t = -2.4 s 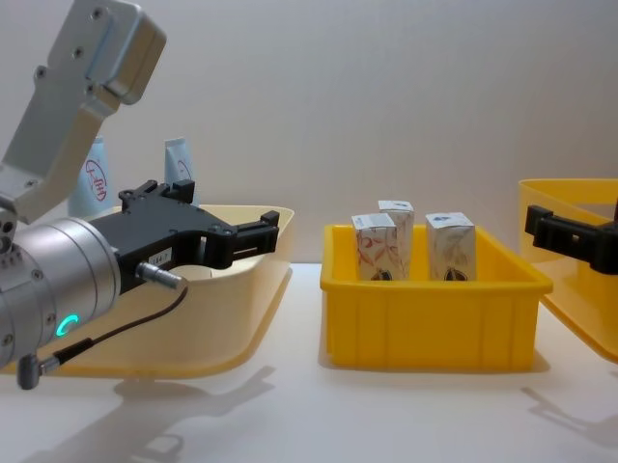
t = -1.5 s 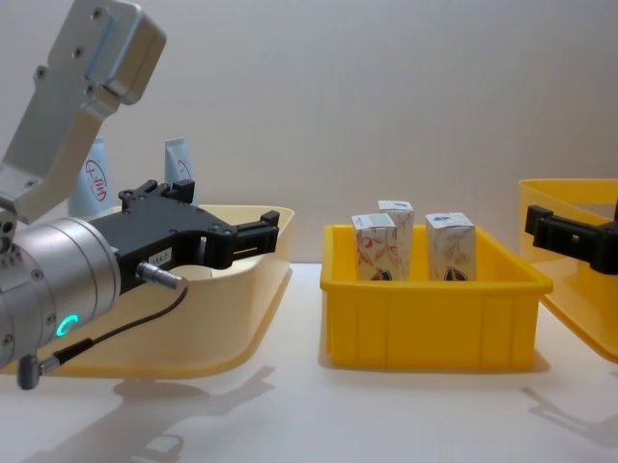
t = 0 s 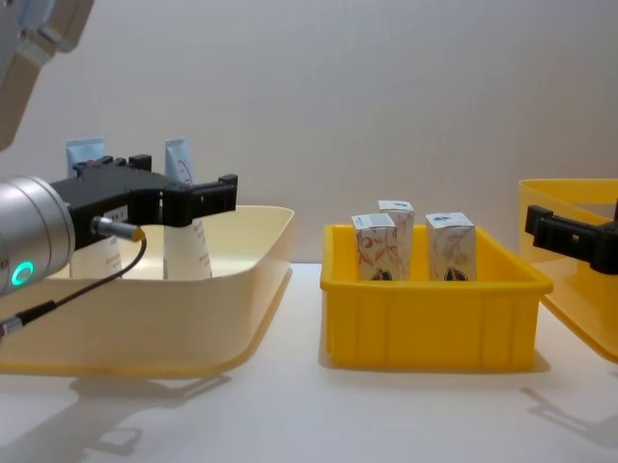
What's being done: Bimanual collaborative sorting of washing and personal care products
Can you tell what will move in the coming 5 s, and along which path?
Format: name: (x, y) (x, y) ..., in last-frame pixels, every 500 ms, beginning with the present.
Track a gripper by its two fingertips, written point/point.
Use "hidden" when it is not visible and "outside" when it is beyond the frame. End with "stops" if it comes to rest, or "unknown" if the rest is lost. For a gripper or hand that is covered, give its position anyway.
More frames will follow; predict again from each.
blue and white cleanser tube: (185, 234) (185, 234) (185, 234) (185, 234) (185, 234) (185, 234) (185, 234) (182, 234) (184, 229) (197, 185) (216, 103)
left gripper: (230, 191)/(143, 169) (216, 181)/(129, 171) (199, 196)/(116, 193) (201, 212)/(120, 211) (209, 220)/(133, 219) (214, 221)/(143, 220) (214, 221)/(150, 221) (207, 221)/(162, 221) (205, 216)/(171, 216) (217, 172)/(182, 174) (235, 83)/(199, 87)

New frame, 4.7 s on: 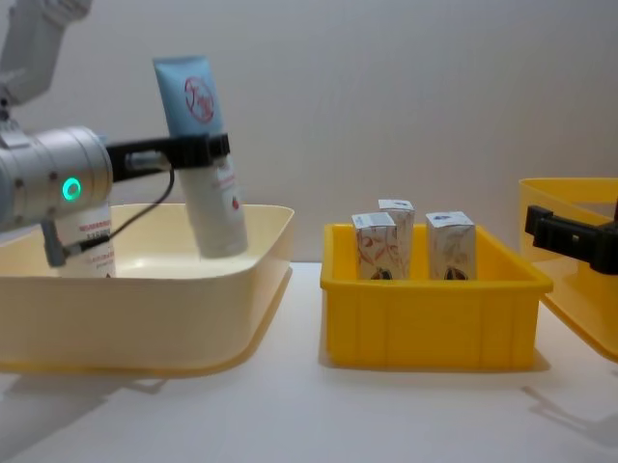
blue and white cleanser tube: (203, 157) (224, 68) (287, 29) (369, 43) (401, 47) (414, 48) (419, 48) stops
left gripper: (224, 145)/(188, 148) (242, 41)/(206, 47) (305, 0)/(267, 5) (394, 21)/(352, 31) (430, 26)/(385, 36) (445, 27)/(399, 37) (449, 27)/(403, 37) stops
right gripper: (534, 221)/(616, 210) (534, 221)/(616, 210) (534, 221)/(616, 210) (534, 221)/(616, 210) (533, 219)/(616, 209) (528, 204)/(615, 194) (531, 162)/(609, 154) (549, 119)/(615, 117) (521, 91)/(590, 95) (471, 103)/(521, 105) (421, 114)/(453, 115)

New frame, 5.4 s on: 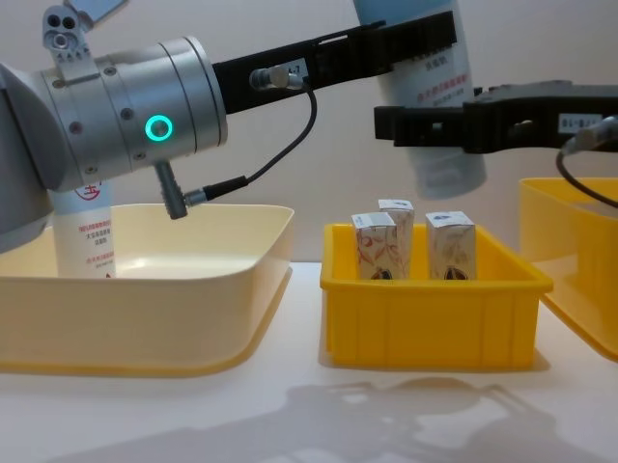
blue and white cleanser tube: (420, 48) (419, 48) (416, 48) (413, 49) (410, 51) (410, 50) (455, 47) (532, 32) (614, 14) hidden hidden
left gripper: (452, 27)/(405, 37) (452, 27)/(405, 37) (451, 27)/(405, 37) (453, 26)/(402, 36) (467, 24)/(388, 35) (477, 22)/(379, 35) stops
right gripper: (380, 123)/(398, 123) (373, 136)/(357, 131) (365, 136)/(350, 132) (366, 134)/(351, 129) (367, 134)/(351, 129) (369, 133)/(353, 128) (411, 124)/(397, 120) (485, 105)/(472, 101) (568, 84)/(558, 81) outside outside

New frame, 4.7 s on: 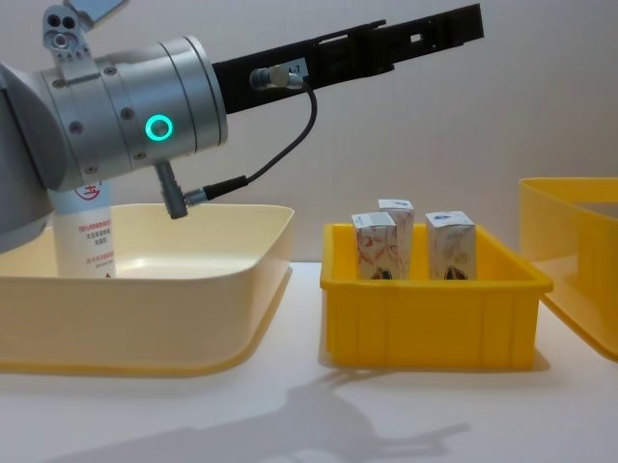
left gripper: (479, 21)/(378, 35) (479, 21)/(378, 35) (479, 21)/(378, 35) (479, 21)/(378, 35) (479, 21)/(378, 35) (479, 21)/(378, 35) (479, 21)/(378, 35) (479, 21)/(378, 35) (454, 63)/(367, 69) (401, 133)/(319, 125) (344, 184)/(261, 163)
right gripper: outside outside outside outside outside outside outside outside outside (587, 183)/(616, 178) (560, 202)/(616, 194)

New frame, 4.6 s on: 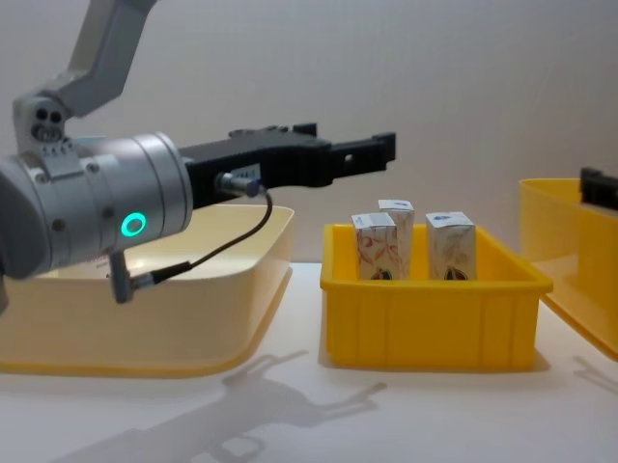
left gripper: (389, 149)/(308, 137) (332, 193)/(249, 169) (288, 223)/(203, 191) (272, 230)/(186, 195) stops
right gripper: (587, 183)/(616, 178) (553, 206)/(616, 198) (533, 220)/(616, 210) (531, 215)/(616, 206) (516, 205)/(603, 198) (488, 198)/(570, 194) (460, 191)/(536, 190) (434, 196)/(507, 195) (412, 219)/(484, 216) (398, 238)/(468, 233) (392, 249)/(458, 242)

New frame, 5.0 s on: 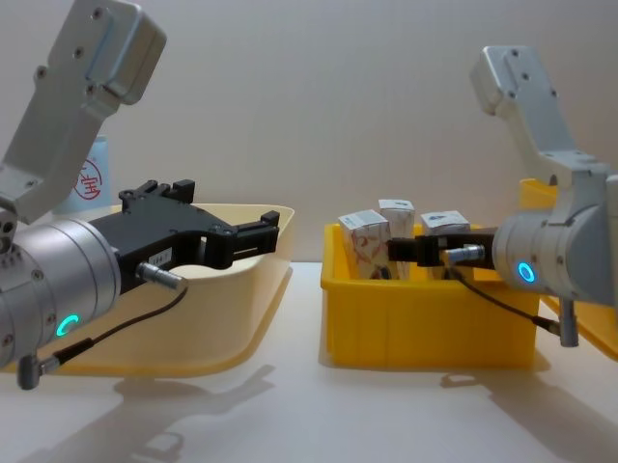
white carton with blue label: (448, 272) (441, 272) (439, 260) (460, 200) (481, 140) (546, 80) hidden hidden hidden hidden hidden
right gripper: (392, 249)/(458, 242) (400, 250)/(452, 244) (411, 239)/(452, 234) (431, 179)/(473, 175) (452, 119)/(494, 117) (517, 58)/(559, 57) outside outside outside outside outside

